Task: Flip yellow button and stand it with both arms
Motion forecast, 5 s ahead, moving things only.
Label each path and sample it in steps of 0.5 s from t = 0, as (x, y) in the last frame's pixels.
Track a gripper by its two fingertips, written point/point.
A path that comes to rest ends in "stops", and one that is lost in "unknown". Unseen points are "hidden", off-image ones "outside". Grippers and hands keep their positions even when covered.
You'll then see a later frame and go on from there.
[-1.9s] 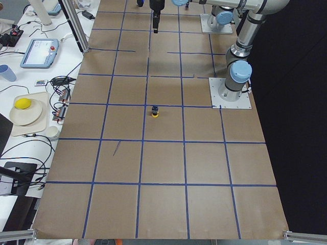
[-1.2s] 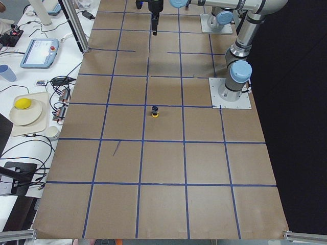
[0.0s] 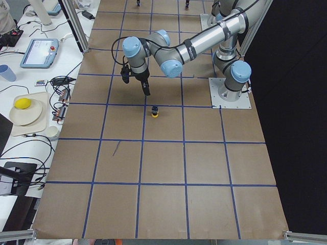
yellow push button with black body: (155, 111) (155, 111) (155, 111) (155, 111) (153, 108) (152, 105) (151, 94) (150, 75) (150, 56) (151, 37) (153, 18)
robot's left gripper: (149, 94)/(147, 82) (145, 106)/(149, 94) (147, 114)/(152, 102) (152, 114)/(157, 103) (154, 112)/(157, 105) (152, 110)/(154, 105) (151, 98)/(152, 93) (149, 82)/(149, 77) (151, 60)/(152, 56) (152, 44)/(151, 39) (154, 25)/(153, 21)

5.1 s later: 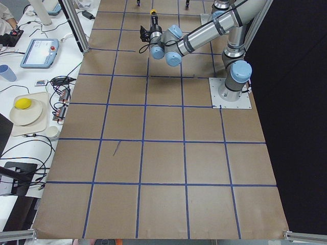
robot's left gripper: (155, 21)/(154, 16) (156, 9)/(156, 5) (157, 6)/(157, 1) (157, 3)/outside (157, 3)/outside (157, 3)/outside (157, 3)/outside (159, 8)/outside (154, 13)/outside (152, 19)/(153, 4) (153, 29)/(155, 16)

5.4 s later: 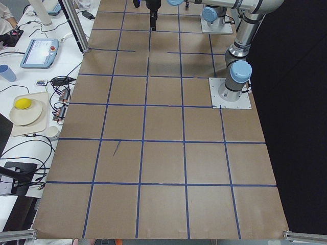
robot's right gripper: outside outside outside (160, 2)/outside (160, 2)/outside (161, 2)/outside outside outside outside outside outside

